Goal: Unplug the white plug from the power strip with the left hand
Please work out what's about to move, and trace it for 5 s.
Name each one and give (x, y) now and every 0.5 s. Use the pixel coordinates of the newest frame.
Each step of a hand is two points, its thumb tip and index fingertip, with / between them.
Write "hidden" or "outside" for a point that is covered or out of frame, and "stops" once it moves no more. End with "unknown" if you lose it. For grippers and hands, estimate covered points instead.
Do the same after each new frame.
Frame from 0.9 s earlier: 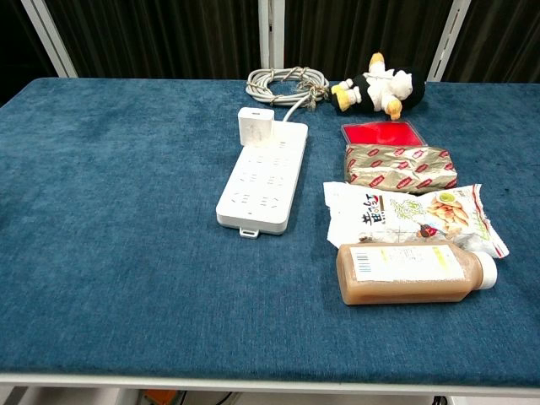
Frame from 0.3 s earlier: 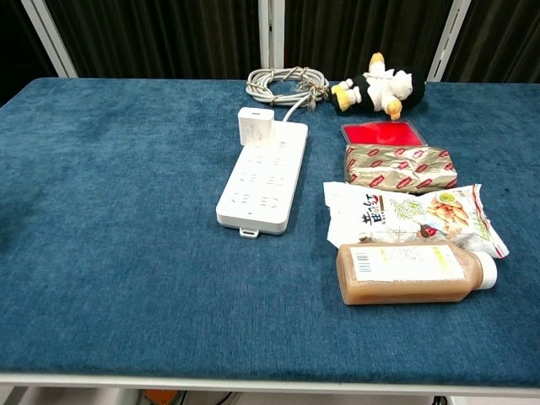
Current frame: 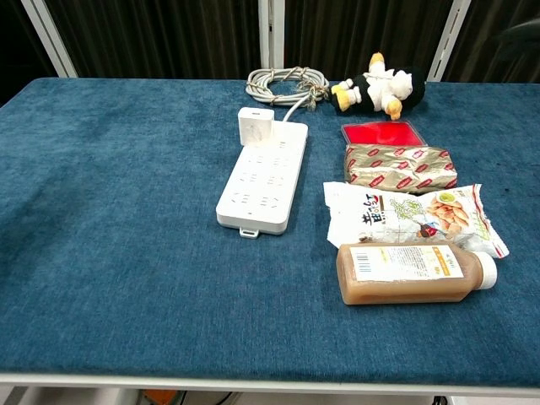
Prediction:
white plug: (256, 127) (256, 127) (256, 127) (256, 127) (255, 127) (253, 128) (251, 127) (249, 124) (247, 123) (246, 122) (248, 115)
left robot hand: outside (123, 112)/(174, 30) (235, 132)/(289, 84) (248, 139)/(287, 109) (256, 142)/(281, 127) (261, 139)/(272, 131) (262, 137)/(270, 129) (260, 132)/(267, 124) (257, 127)/(264, 119) (255, 124)/(262, 116) (257, 117)/(263, 108)
right robot hand: outside (321, 187)/(254, 136) (281, 205)/(229, 164) (279, 208)/(233, 173) (279, 208)/(236, 178) (283, 205)/(239, 179) (282, 204)/(240, 179) (283, 202)/(242, 178) (285, 201)/(245, 177) (287, 200)/(247, 176) (289, 199)/(249, 175)

